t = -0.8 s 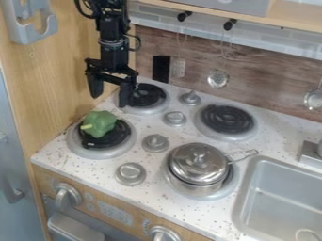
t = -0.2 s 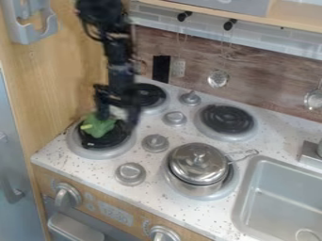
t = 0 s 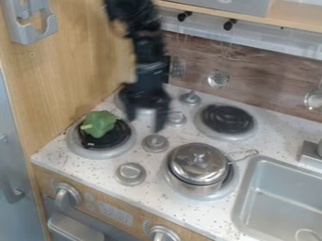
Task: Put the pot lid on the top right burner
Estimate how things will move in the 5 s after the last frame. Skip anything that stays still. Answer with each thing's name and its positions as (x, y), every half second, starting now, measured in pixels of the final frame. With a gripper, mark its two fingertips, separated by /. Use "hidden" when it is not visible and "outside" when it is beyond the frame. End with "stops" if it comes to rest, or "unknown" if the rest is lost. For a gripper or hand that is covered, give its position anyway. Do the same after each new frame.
silver pot lid: (198, 163) (198, 163) (198, 163) (198, 163) (198, 164) (202, 155) (214, 134) (223, 121) (219, 122) (218, 120) (220, 122)
black robot gripper: (131, 120)/(158, 131) (167, 127)/(193, 142) (186, 135)/(212, 152) (182, 146)/(205, 162) (191, 162)/(200, 172) (195, 152)/(203, 163) (206, 131)/(214, 139) (216, 118)/(223, 124) (213, 120)/(219, 126) (211, 118)/(217, 124) (213, 119)/(220, 125)

